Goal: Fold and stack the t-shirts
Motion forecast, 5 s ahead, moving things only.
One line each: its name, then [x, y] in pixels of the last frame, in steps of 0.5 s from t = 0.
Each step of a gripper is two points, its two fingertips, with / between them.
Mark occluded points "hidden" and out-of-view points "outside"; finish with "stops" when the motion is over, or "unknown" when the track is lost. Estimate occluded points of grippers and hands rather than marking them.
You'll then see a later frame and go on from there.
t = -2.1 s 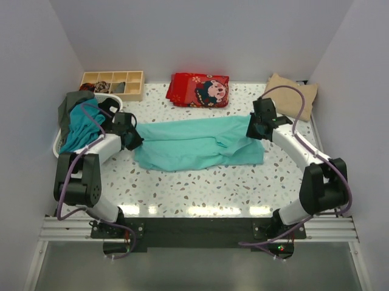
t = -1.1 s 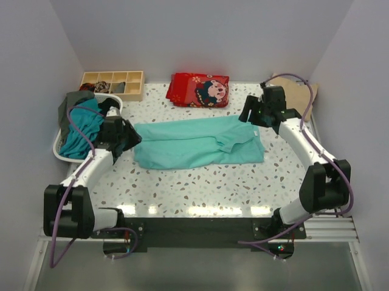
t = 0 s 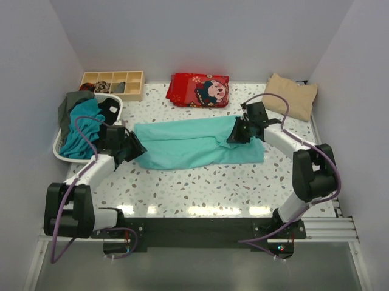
robot's left gripper: [139, 154]/[146, 150] [140, 156]/[147, 152] [136, 155]/[146, 150] [137, 169]/[145, 164] [137, 166]/[142, 163] [140, 164]/[140, 164] [136, 156]/[136, 156] [140, 167]/[148, 163] [146, 165]/[146, 165] [140, 160]/[140, 160] [136, 169]/[144, 166]
robot's right gripper: [228, 141]/[228, 141] [217, 126]/[225, 128] [228, 133]/[239, 134] [231, 146]/[241, 146] [230, 148]/[239, 148] [235, 151]/[240, 151] [237, 151]/[242, 152] [237, 151]/[243, 151] [237, 151]/[243, 151] [243, 150]/[248, 150] [246, 149]/[253, 150]

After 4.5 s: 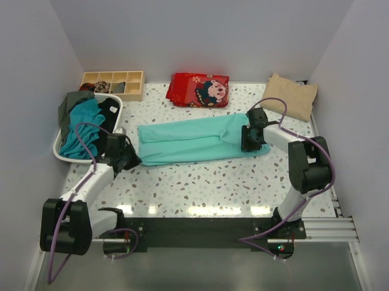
mint green t-shirt: [203, 140] [206, 142] [208, 144] [212, 149] [215, 155] [210, 165] [205, 171] [204, 171] [204, 169] [202, 167] [198, 165]
robot's left gripper: [140, 161]/[140, 161] [135, 168]/[143, 164] [149, 133]/[158, 130] [161, 138]/[169, 136] [173, 171]/[180, 170] [181, 212]/[188, 213] [193, 220]/[200, 223] [196, 199]/[210, 203] [170, 166]/[189, 167] [176, 165]/[192, 167] [182, 191]/[191, 192]
robot's right gripper: [243, 150]/[249, 150] [246, 149]/[254, 150] [244, 139]/[255, 140] [238, 134]/[248, 136] [235, 131]/[246, 133] [219, 129]/[229, 129] [205, 133]/[215, 131] [212, 130]/[223, 127] [228, 117]/[242, 115] [221, 138]/[233, 136] [209, 133]/[220, 130]

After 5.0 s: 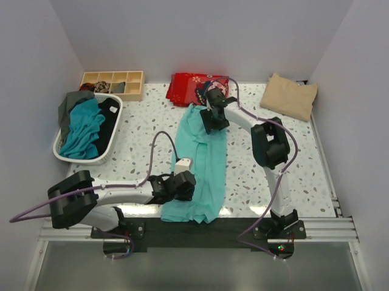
mint green t-shirt: [198, 165] [198, 169] [199, 172] [199, 172] [199, 172] [199, 172] [199, 170] [200, 168] [201, 173] stops
robot's left gripper: [185, 192]/[193, 194] [187, 196]/[197, 199] [167, 188]/[176, 188] [161, 212]/[171, 212] [163, 213]/[175, 214] [169, 212]/[180, 213] [177, 209]/[177, 209] [175, 203]/[187, 204] [162, 211]/[176, 212] [168, 156]/[187, 154] [165, 120]/[181, 118]
robot's right gripper: [208, 133]/[219, 130] [207, 137]/[218, 133] [223, 144]/[237, 141] [230, 196]/[240, 196] [229, 212]/[239, 213] [221, 213]/[227, 213] [218, 197]/[218, 197] [216, 194]/[223, 193] [228, 212]/[237, 211] [222, 156]/[236, 156] [219, 123]/[232, 125]

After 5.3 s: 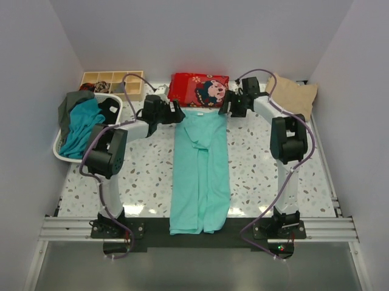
mint green t-shirt: [201, 173] [201, 173] [200, 169] [199, 163] [206, 144] [208, 141] stops
robot's left gripper: [170, 116]/[184, 115] [178, 117]/[188, 118] [189, 117]/[189, 117] [188, 104]/[188, 104] [186, 93]/[186, 93] [173, 85]/[181, 86] [174, 117]/[183, 118] [171, 179]/[178, 179] [179, 186]/[185, 186] [188, 189]/[188, 189] [184, 180]/[189, 181]
robot's right gripper: [219, 113]/[231, 116] [216, 117]/[223, 119] [217, 118]/[217, 118] [216, 108]/[217, 108] [217, 81]/[219, 81] [222, 99]/[231, 100] [237, 120]/[248, 121] [239, 167]/[249, 169] [234, 179]/[244, 181] [237, 182]/[237, 182] [234, 181]/[249, 185]

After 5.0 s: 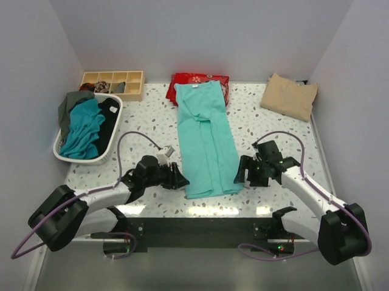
mint green t-shirt: [208, 141] [207, 141] [206, 144] [206, 149] [206, 148] [205, 139] [205, 135] [205, 132] stops
robot's left gripper: [183, 181]/[189, 182] [184, 186]/[190, 187] [189, 193]/[189, 193] [182, 194]/[182, 194] [183, 189]/[183, 189] [195, 168]/[195, 168] [185, 154]/[185, 154] [181, 147]/[181, 147] [175, 129]/[187, 128] [186, 143]/[196, 144] [190, 150]/[198, 150]
robot's right gripper: [235, 181]/[249, 185] [231, 180]/[242, 183] [232, 189]/[232, 189] [231, 199]/[231, 199] [228, 193]/[228, 193] [218, 168]/[218, 168] [221, 153]/[221, 153] [223, 144]/[224, 145] [222, 130]/[234, 131] [209, 147]/[219, 147] [208, 151]/[217, 152]

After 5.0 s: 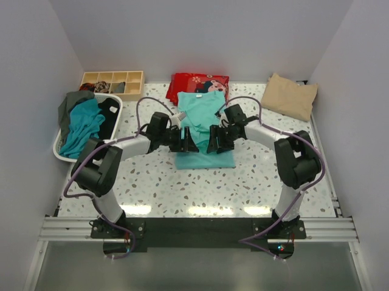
mint green t-shirt: [204, 131] [204, 131] [211, 129] [212, 129] [212, 129] [211, 129] [209, 137] [210, 156] [208, 161] stops
robot's left gripper: [190, 150]/[198, 150] [192, 139]/[201, 139] [182, 133]/[194, 134] [181, 137]/[193, 138] [188, 160]/[198, 161] [196, 167]/[203, 167] [190, 173]/[190, 173] [176, 189]/[176, 189] [167, 192]/[179, 193] [173, 188]/[183, 188] [176, 190]/[179, 190]
robot's right gripper: [208, 152]/[217, 152] [207, 143]/[217, 143] [217, 134]/[229, 135] [228, 122]/[243, 123] [237, 139]/[251, 142] [234, 148]/[244, 150] [225, 169]/[227, 169] [233, 188]/[239, 190] [233, 191]/[245, 196] [229, 193]/[238, 197] [222, 197]/[227, 198]

